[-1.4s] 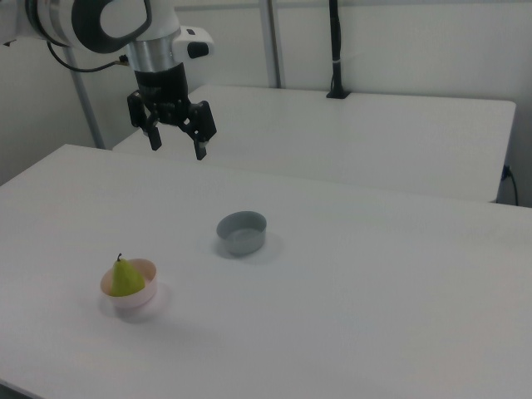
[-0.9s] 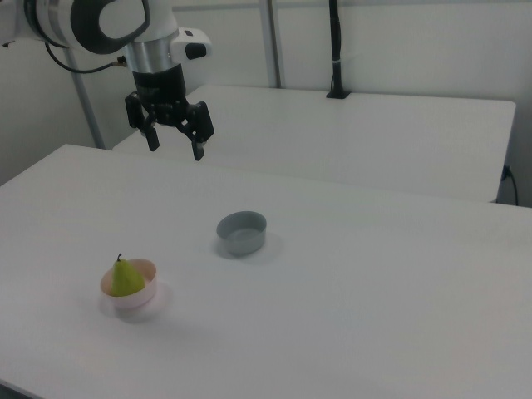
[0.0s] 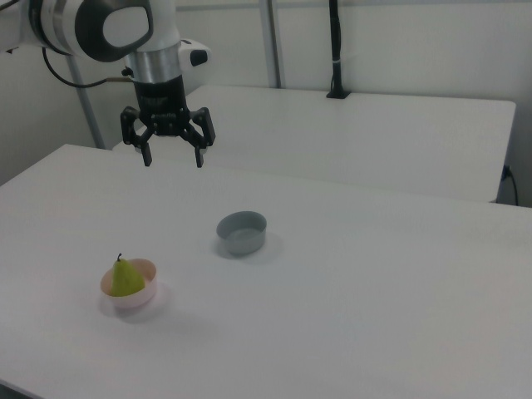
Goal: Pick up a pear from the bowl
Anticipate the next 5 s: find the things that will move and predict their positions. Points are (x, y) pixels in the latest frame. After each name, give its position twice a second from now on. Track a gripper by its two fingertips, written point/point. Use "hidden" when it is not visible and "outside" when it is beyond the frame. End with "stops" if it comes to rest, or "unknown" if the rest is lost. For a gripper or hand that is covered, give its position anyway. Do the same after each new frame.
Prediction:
green pear: (126, 281) (126, 281) (126, 281) (126, 281) (126, 280) (126, 274) (125, 269) (129, 253) (143, 217) (157, 181) (194, 186)
gripper: (199, 165)/(152, 164) (175, 187)/(129, 186) (152, 225)/(108, 223) (144, 257)/(103, 257) (147, 272)/(108, 274) (141, 279)/(117, 280) (141, 278)/(117, 279) (133, 251)/(110, 251) (140, 196)/(116, 196) (169, 167)/(145, 165) (205, 164)/(179, 164)

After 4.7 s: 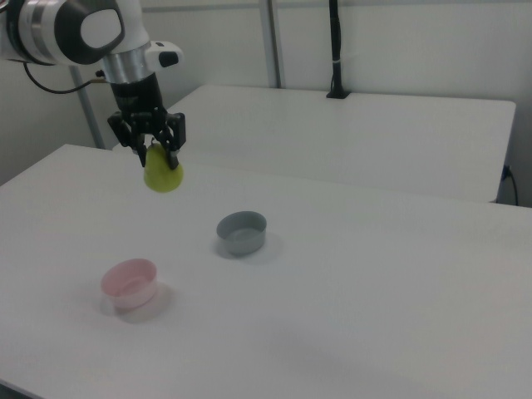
green pear: (162, 169) (211, 195) (261, 220) (305, 247) (322, 276) (326, 278) stops
gripper: (173, 167)/(149, 166) (223, 173)/(196, 174) (279, 199)/(252, 198) (320, 247)/(294, 244) (337, 276)/(311, 272) (339, 279)/(314, 275) (350, 265)/(308, 260) (304, 219)/(263, 212) (237, 178)/(196, 169) (192, 160)/(151, 152) (206, 158)/(167, 152)

